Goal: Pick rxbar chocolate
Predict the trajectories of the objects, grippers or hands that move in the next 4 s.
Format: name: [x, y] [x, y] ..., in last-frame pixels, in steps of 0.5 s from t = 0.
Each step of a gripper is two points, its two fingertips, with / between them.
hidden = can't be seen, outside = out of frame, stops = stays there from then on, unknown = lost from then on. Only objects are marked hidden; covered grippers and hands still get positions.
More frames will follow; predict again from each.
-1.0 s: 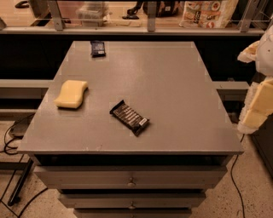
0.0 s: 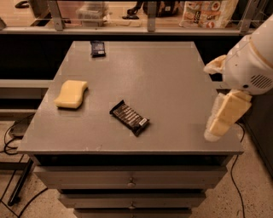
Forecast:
robot gripper: [210, 138]/[206, 69] [193, 139]/[189, 72] [184, 138]/[182, 74] [163, 137]/[163, 77] [145, 138]/[147, 82] [133, 142]/[137, 92] [125, 143]/[128, 100] [123, 136]/[126, 103] [123, 126]/[123, 108]

